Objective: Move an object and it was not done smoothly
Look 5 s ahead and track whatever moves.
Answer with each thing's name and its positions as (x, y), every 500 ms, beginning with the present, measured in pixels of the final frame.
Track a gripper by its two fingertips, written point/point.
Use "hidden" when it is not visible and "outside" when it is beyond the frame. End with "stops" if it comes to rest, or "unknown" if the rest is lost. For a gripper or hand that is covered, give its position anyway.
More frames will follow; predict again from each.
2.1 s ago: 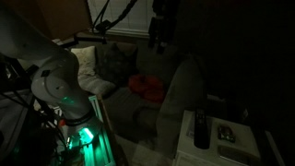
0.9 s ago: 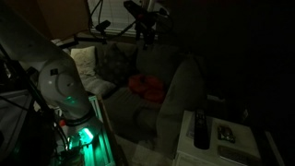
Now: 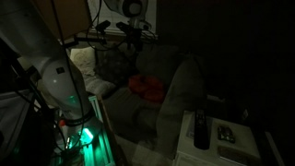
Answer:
orange-red cloth: (147, 88) (147, 88) (147, 88) (147, 88) (147, 88) (147, 88) (147, 88) (147, 88) (147, 88) (148, 87) (152, 82)
gripper: (137, 55)/(130, 49) (146, 58)/(140, 51) (145, 68)/(140, 61) (142, 72)/(138, 65) (140, 73)/(138, 66) (141, 77)/(140, 70) (140, 80)/(138, 75) (138, 82)/(136, 77) (139, 82)/(138, 80) (144, 78)/(144, 77) (161, 64)/(161, 64)

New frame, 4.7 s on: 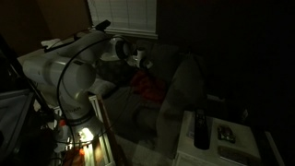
orange-red cloth: (148, 86) (154, 80) (161, 78) (167, 75) (181, 69) (186, 67) (192, 72) (197, 77) (203, 82) (198, 85) (194, 89)
gripper: (149, 74)/(149, 73) (165, 60)/(165, 59) (167, 61)/(167, 60) (193, 47)/(193, 46) (220, 30)/(220, 29) (225, 32)/(225, 31) (261, 25)/(262, 24) (257, 26)/(257, 25) (224, 40)/(225, 39) (209, 55)/(210, 54) (210, 56)/(212, 52)

